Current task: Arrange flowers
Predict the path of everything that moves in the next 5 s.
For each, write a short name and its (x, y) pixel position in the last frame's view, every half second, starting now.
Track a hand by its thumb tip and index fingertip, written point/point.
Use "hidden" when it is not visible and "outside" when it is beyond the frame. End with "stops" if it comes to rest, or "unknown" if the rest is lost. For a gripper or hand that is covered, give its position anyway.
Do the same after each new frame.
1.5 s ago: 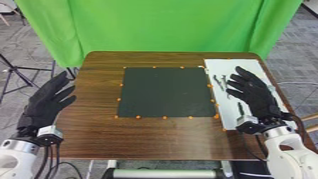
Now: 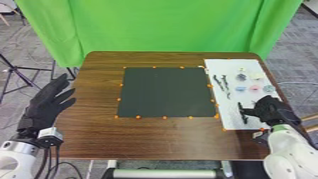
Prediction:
narrow dark green sprig: (242, 113) (242, 113) (242, 113) (240, 113) (235, 113) (234, 116) (234, 117) (233, 114) (232, 114) (230, 113) (230, 109)
right hand: (241, 111)/(255, 104) (238, 115)/(250, 106) (235, 119)/(244, 108) (233, 121)/(240, 110) (233, 121)/(239, 113) (235, 120)/(244, 113) (238, 117)/(250, 107) (239, 112)/(252, 98) (237, 116)/(238, 102) (237, 116)/(240, 105) (236, 115)/(239, 106)

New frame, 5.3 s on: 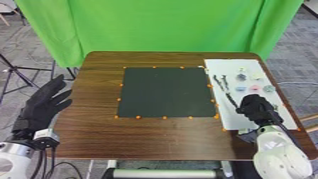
narrow dark green sprig: (232, 101) (208, 93) (175, 99) (143, 105) (138, 107) (141, 104) (139, 105) stops
left hand: (64, 84)/(63, 75) (54, 88)/(53, 79) (51, 93)/(51, 84) (49, 98)/(49, 88) (54, 96)/(55, 87) (60, 94)/(61, 85) (63, 93)/(65, 85) (63, 93)/(65, 85) (62, 94)/(63, 85) (57, 96)/(57, 88) (54, 97)/(54, 88)
right hand: (237, 110)/(242, 104) (210, 95)/(216, 90) (179, 102)/(182, 94) (147, 108)/(148, 98) (139, 112)/(141, 102) (140, 109)/(146, 99) (138, 112)/(141, 102) (133, 110)/(140, 100) (132, 107)/(142, 96) (149, 99)/(157, 87) (228, 84)/(243, 69)

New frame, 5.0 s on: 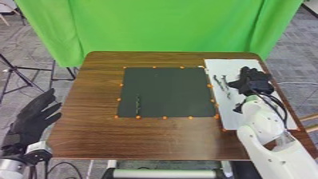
branched light green sprig: (266, 110) (266, 110) (266, 110) (266, 104) (266, 98) (260, 87) (207, 75) (174, 93) (167, 100) (166, 101) (164, 102)
right hand: (228, 84)/(243, 69) (268, 104)/(284, 90) (272, 118)/(287, 105) (271, 112)/(283, 101) (270, 106)/(280, 97) (264, 97)/(271, 89) (213, 84)/(218, 77) (176, 100)/(181, 92) (168, 106)/(172, 98) (165, 108)/(169, 100) (162, 110)/(166, 101)

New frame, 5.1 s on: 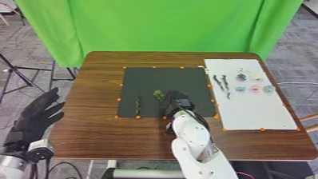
forked dark green sprig: (223, 86) (223, 86) (223, 86) (223, 86) (223, 86) (223, 86) (221, 84) (217, 80) (214, 77) (205, 85) (193, 96)
right hand: (162, 110)/(166, 101) (161, 109)/(166, 99) (164, 106)/(172, 93) (210, 89)/(224, 78) (221, 92)/(235, 84) (222, 95)/(232, 89) (221, 93)/(229, 88) (220, 90)/(227, 84) (218, 87)/(225, 81) (209, 96)/(215, 89) (197, 107)/(203, 98)

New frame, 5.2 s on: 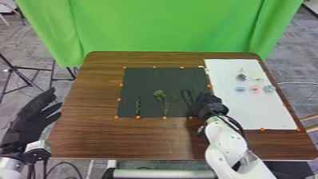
left hand: (54, 97)/(55, 88) (54, 97)/(54, 88) (54, 98)/(54, 89) (54, 98)/(54, 89) (54, 98)/(54, 89) (53, 98)/(53, 89) (49, 96)/(50, 87) (38, 90)/(38, 80) (36, 85)/(37, 76) (39, 84)/(39, 74) (46, 81)/(47, 71)
right hand: (192, 112)/(198, 102) (187, 110)/(196, 101) (181, 108)/(194, 100) (183, 107)/(196, 98) (221, 88)/(232, 73) (230, 92)/(239, 78) (232, 94)/(238, 85) (204, 82)/(206, 72) (158, 84)/(157, 74) (115, 97)/(113, 91) (117, 105)/(112, 95)

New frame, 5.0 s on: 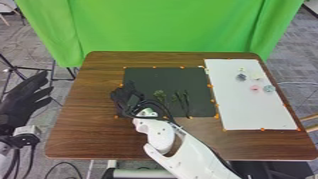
pink flower: (255, 88) (255, 88) (255, 88) (255, 88) (255, 88) hidden hidden hidden (195, 65) hidden hidden
left hand: (46, 81)/(47, 71) (47, 81)/(49, 71) (47, 82)/(49, 72) (42, 88)/(43, 78) (45, 89)/(45, 80) (44, 90)/(44, 81) (42, 91)/(42, 82) (41, 91)/(41, 81) (43, 90)/(43, 81) (46, 89)/(47, 79) (49, 88)/(50, 78)
right hand: (117, 105)/(112, 95) (119, 104)/(114, 94) (120, 104)/(115, 94) (137, 83)/(135, 66) (212, 74)/(216, 58) (240, 86)/(246, 71) (249, 90)/(255, 77) (227, 81)/(230, 71) (184, 72)/(184, 62) (156, 78)/(155, 68) (133, 83)/(132, 72)

